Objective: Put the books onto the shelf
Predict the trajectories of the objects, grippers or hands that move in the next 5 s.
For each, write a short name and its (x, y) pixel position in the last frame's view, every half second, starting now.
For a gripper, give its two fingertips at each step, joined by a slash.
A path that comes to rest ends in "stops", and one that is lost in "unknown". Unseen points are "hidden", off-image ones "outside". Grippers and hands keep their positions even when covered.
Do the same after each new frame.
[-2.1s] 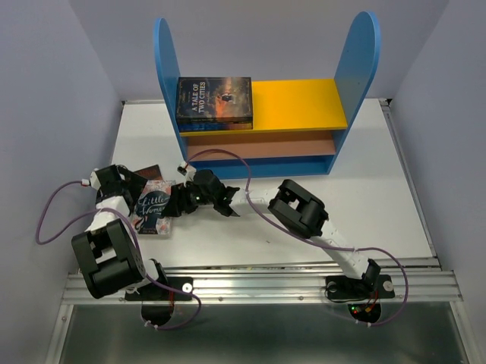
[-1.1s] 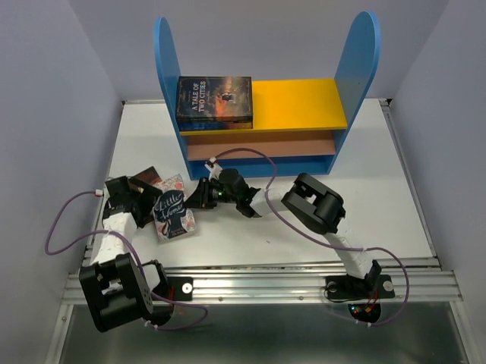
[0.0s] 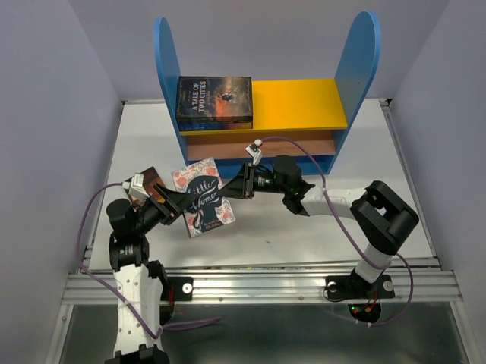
floral Little Women book: (203, 197) (203, 196) (198, 188) (179, 146) (217, 127) (235, 109) (229, 90) (224, 91) (221, 92) (220, 95) (219, 97)
robot's left gripper: (188, 204)/(196, 195) (195, 202)/(196, 201) (190, 193)/(192, 192) (172, 153)/(174, 152) (221, 141)/(225, 140) (240, 117)/(244, 114) (232, 95)/(235, 89) (225, 104)/(227, 97) (222, 98)/(224, 91) (222, 107)/(224, 86) (223, 112)/(227, 85)
robot's right gripper: (217, 194)/(218, 194) (218, 192)/(219, 192) (230, 175)/(241, 170) (265, 156)/(286, 157) (273, 154)/(296, 156) (287, 153)/(312, 157) (295, 155)/(321, 160) (289, 155)/(315, 159) (284, 154)/(310, 157) (280, 152)/(306, 155) (268, 120)/(295, 120)

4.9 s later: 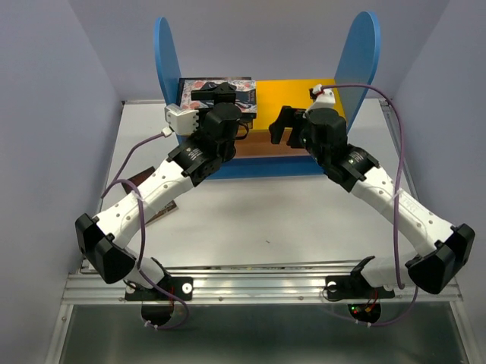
robot's left gripper: (222, 112)/(225, 85) (223, 111)/(230, 85) (226, 110)/(232, 85) (225, 115)/(233, 90) (224, 124)/(237, 103) (228, 129)/(245, 112) (211, 134)/(232, 121) (205, 129)/(227, 116) (202, 125)/(224, 112) (200, 120)/(222, 106) (201, 119)/(222, 105)
robot's right gripper: (272, 126)/(299, 127) (258, 111)/(286, 108) (258, 107)/(286, 102) (253, 107)/(280, 101) (252, 107)/(279, 100) (255, 105)/(283, 99) (269, 106)/(298, 102) (269, 106)/(299, 102) (267, 108)/(296, 103) (259, 112)/(287, 106) (257, 105)/(285, 98)

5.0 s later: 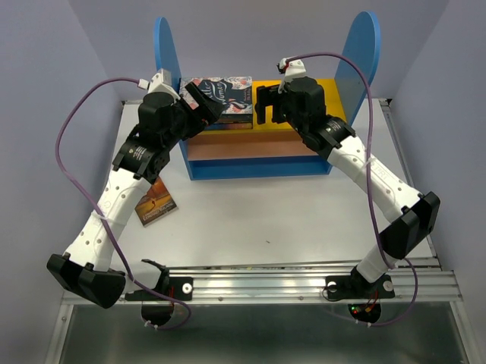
robot's left gripper: (201, 119)/(222, 105) (201, 118)/(222, 104) (203, 118)/(223, 106) (203, 118)/(223, 105) (200, 117)/(220, 103) (196, 117)/(215, 103) (192, 128)/(211, 115) (161, 194)/(179, 174) (134, 209)/(145, 185) (125, 217)/(131, 194) (130, 208)/(135, 191)
robot's right gripper: (257, 105)/(285, 98) (256, 102)/(284, 95) (253, 100)/(281, 93) (250, 100)/(277, 92) (247, 99)/(274, 91) (247, 99)/(273, 90) (267, 87)/(298, 84) (263, 146)/(288, 140) (213, 205)/(233, 194) (175, 204)/(194, 192) (160, 207)/(176, 196)

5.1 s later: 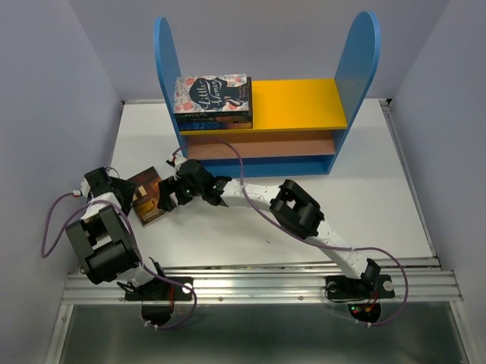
brown Edward Tulane book: (150, 196) (151, 195) (153, 197) (155, 199) (157, 202) (176, 202) (188, 206) (189, 206) (190, 205) (190, 206) (186, 209)
robot's left gripper: (131, 206)/(136, 189) (134, 199)/(138, 186) (135, 205)/(139, 192) (136, 206)/(141, 194) (136, 212)/(143, 194) (160, 217)/(168, 196) (173, 217)/(179, 199) (170, 213)/(175, 197) (170, 220)/(176, 204) (171, 217)/(177, 202) (168, 219)/(174, 205)
robot's right gripper: (159, 207)/(175, 197) (157, 209)/(172, 201) (163, 208)/(174, 203) (164, 210)/(169, 208) (165, 208)/(169, 207) (192, 190)/(193, 190) (192, 187)/(192, 187) (203, 196)/(209, 195) (200, 197)/(211, 192) (198, 207)/(210, 201) (199, 218)/(208, 215)

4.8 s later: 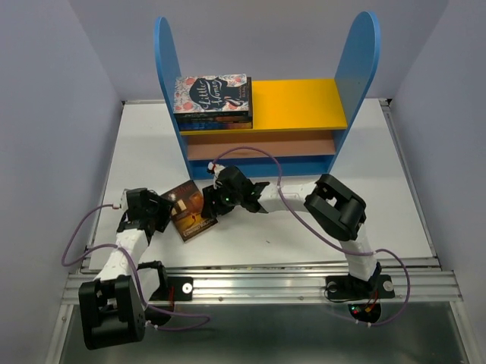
brown Edward Tulane book: (188, 210) (183, 208) (187, 208) (193, 199) (193, 190) (195, 189) (192, 180) (185, 152) (190, 118) (208, 95) (221, 82)
robot's left gripper: (169, 218)/(175, 203) (168, 221)/(174, 207) (170, 222)/(175, 207) (177, 218)/(184, 199) (184, 206)/(189, 193) (185, 197)/(186, 195) (181, 186)/(182, 185) (173, 164)/(174, 164) (183, 122)/(184, 121) (216, 102)/(218, 101) (216, 92)/(217, 89)
robot's right gripper: (200, 217)/(210, 212) (191, 209)/(199, 207) (192, 205)/(192, 205) (202, 198)/(203, 198) (202, 190)/(202, 190) (204, 186)/(211, 188) (243, 170)/(263, 171) (265, 166)/(288, 169) (268, 164)/(293, 167) (273, 163)/(298, 168) (275, 164)/(300, 169)

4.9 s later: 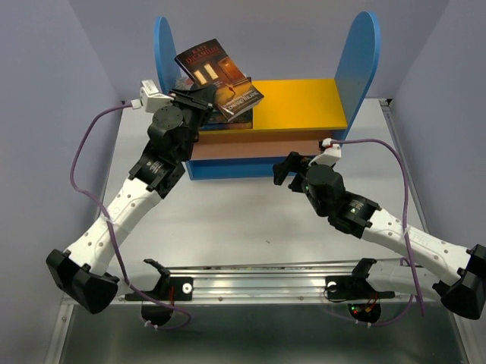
brown Edward Tulane book: (219, 80) (226, 91) (222, 99) (222, 100) (220, 101) (214, 97) (211, 94) stops
robot's left gripper: (212, 89)/(213, 86) (221, 101)/(222, 98) (219, 112)/(221, 94) (219, 119)/(226, 93) (230, 134)/(247, 114) (223, 138)/(242, 122) (218, 137)/(239, 122) (209, 123)/(230, 107) (209, 119)/(230, 106) (207, 113)/(229, 102) (207, 113)/(229, 102)
robot's right gripper: (275, 164)/(300, 169) (276, 164)/(301, 168) (274, 155)/(301, 158) (268, 126)/(298, 126) (265, 104)/(295, 103) (255, 91)/(285, 87) (251, 82)/(280, 77) (253, 81)/(283, 76) (265, 85)/(295, 81) (284, 82)/(317, 80) (291, 82)/(325, 81)

